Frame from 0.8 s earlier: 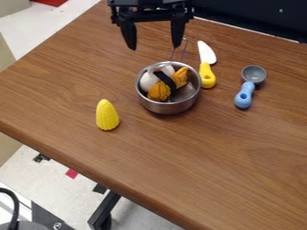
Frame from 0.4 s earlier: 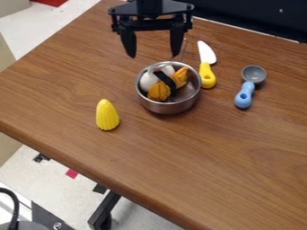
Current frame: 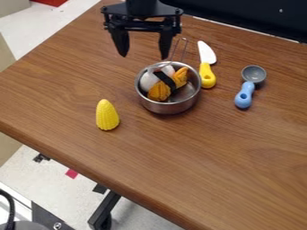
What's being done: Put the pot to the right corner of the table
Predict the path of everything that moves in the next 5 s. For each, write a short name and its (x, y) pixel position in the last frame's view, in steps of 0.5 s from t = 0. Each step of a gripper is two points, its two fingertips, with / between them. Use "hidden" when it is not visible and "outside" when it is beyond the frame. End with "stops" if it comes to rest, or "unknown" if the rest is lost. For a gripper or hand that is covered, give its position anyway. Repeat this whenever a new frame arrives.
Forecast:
steel pot with wire handle: (168, 87) (168, 87) (168, 86) (169, 86) (169, 85) (168, 85) (165, 88) (163, 93) (163, 89) (168, 94) (207, 131)
plush shrimp sushi toy: (163, 83) (163, 82) (165, 82) (166, 81) (167, 78) (169, 75) (170, 79) (170, 87) (171, 81) (176, 86) (216, 125)
black robot gripper: (124, 56)/(164, 59) (110, 68)/(146, 76) (115, 77)/(151, 85) (119, 87)/(155, 93) (118, 91)/(155, 96) (116, 94)/(152, 97) (121, 95)/(143, 97) (127, 94)/(135, 98) (129, 91)/(135, 95) (131, 98)/(138, 103) (169, 135)/(176, 140)

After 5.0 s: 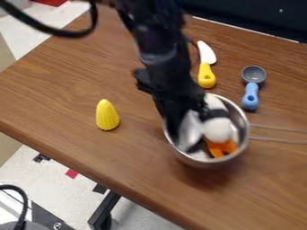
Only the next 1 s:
steel pot with wire handle: (207, 131) (232, 141) (229, 137)
plush shrimp sushi toy: (216, 125) (242, 135) (238, 131)
black robot gripper: (169, 135)/(176, 140) (191, 137)/(198, 141) (187, 133)/(195, 137)

